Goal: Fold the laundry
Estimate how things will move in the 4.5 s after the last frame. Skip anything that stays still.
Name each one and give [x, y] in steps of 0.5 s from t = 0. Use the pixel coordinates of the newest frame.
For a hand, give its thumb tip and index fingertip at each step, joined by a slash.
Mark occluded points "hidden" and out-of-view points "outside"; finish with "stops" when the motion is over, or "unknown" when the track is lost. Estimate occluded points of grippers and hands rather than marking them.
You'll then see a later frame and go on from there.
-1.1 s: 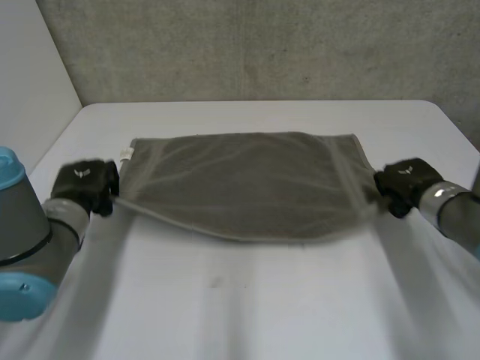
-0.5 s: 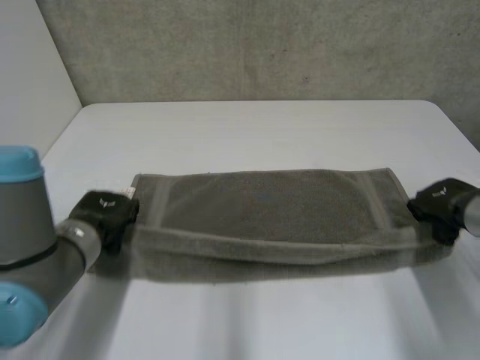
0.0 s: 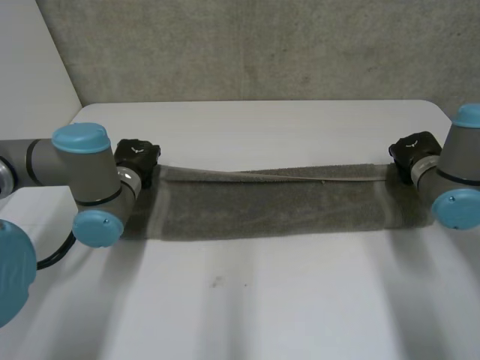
grey towel: [271, 202] [271, 203] [271, 203] [271, 204] [271, 210] [267, 213] [261, 211] [261, 208] [251, 210] [244, 214]
left hand: [154, 172]/[158, 160] [143, 182]/[155, 124] [141, 203]/[149, 135] [143, 221]/[148, 152] [142, 220]/[148, 150] [143, 222]/[149, 151] [174, 225]/[186, 155] [212, 236]/[226, 169] [181, 242]/[191, 173] [188, 209]/[197, 135]
right hand: [398, 169]/[392, 157] [409, 172]/[396, 121] [413, 202]/[398, 158] [396, 216]/[386, 188] [342, 183]/[320, 145] [280, 181]/[248, 136] [272, 224]/[243, 170] [333, 233]/[320, 187] [262, 234]/[246, 209] [248, 219]/[225, 169]

